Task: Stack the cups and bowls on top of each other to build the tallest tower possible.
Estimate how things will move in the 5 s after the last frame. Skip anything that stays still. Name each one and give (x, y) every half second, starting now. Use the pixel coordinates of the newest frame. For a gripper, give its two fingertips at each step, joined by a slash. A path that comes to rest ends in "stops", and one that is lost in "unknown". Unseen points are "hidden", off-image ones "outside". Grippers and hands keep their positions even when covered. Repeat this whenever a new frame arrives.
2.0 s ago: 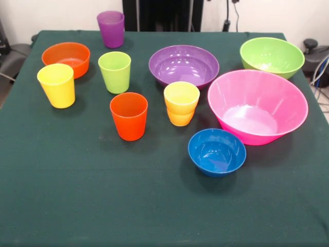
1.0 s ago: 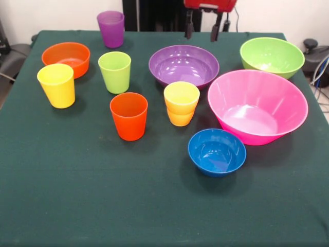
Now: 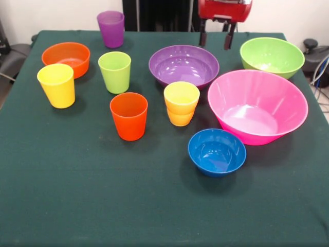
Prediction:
gripper: (228, 49)/(209, 47) (240, 49)/(221, 47) (240, 61)/(222, 58) (241, 65)/(224, 62) (247, 55)/(230, 52) (247, 51)/(230, 48) (244, 57)/(228, 54) (245, 62)/(230, 59) (244, 64)/(229, 60) (248, 62)/(232, 59) (252, 59)/(235, 56)

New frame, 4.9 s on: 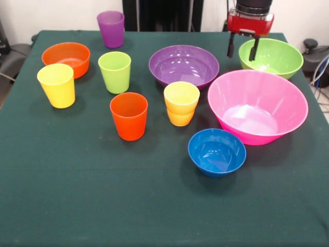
gripper: (251, 60)/(235, 57) (252, 59)/(235, 56) (249, 60)/(233, 57) (240, 59)/(239, 59) (239, 59)/(238, 59) (241, 61)/(229, 58) (240, 62)/(225, 59) (240, 62)/(224, 59) (240, 62)/(225, 59) (241, 61)/(226, 58) (245, 59)/(229, 56)

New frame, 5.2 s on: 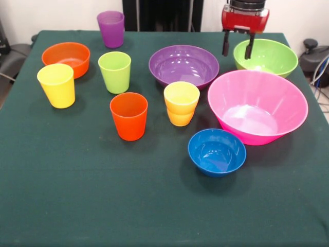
green bowl: (266, 60) (266, 60) (266, 60) (266, 60) (266, 60) (265, 60) (262, 59) (261, 59) (258, 60) stops
gripper: (246, 58)/(230, 55) (238, 56)/(238, 56) (240, 57)/(237, 56) (247, 58)/(231, 55) (245, 59)/(229, 56) (241, 61)/(225, 58) (235, 59)/(233, 58) (233, 59)/(232, 58) (236, 60)/(220, 58) (237, 61)/(221, 58) (239, 61)/(223, 58)

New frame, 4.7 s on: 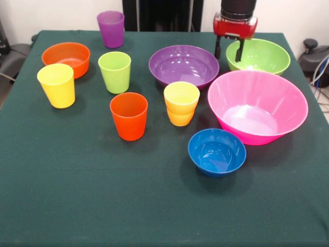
green bowl: (258, 60) (258, 60) (258, 60) (261, 60) (264, 60) (264, 60) (263, 61) (262, 61) (262, 61) (262, 61) (267, 62)
gripper: (237, 61)/(222, 58) (239, 61)/(224, 58) (240, 60)/(225, 58) (234, 59)/(233, 59) (235, 59)/(235, 59) (235, 59)/(235, 59) (243, 61)/(227, 59) (244, 62)/(228, 60) (246, 62)/(229, 60) (247, 61)/(230, 60) (240, 61)/(240, 61)

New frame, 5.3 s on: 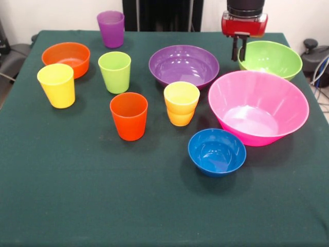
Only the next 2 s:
green bowl: (270, 62) (271, 62) (270, 60) (263, 56) (258, 55)
gripper: (240, 60)/(240, 60) (244, 58)/(244, 58) (244, 50)/(244, 50) (233, 45)/(233, 45) (220, 38)/(220, 38)

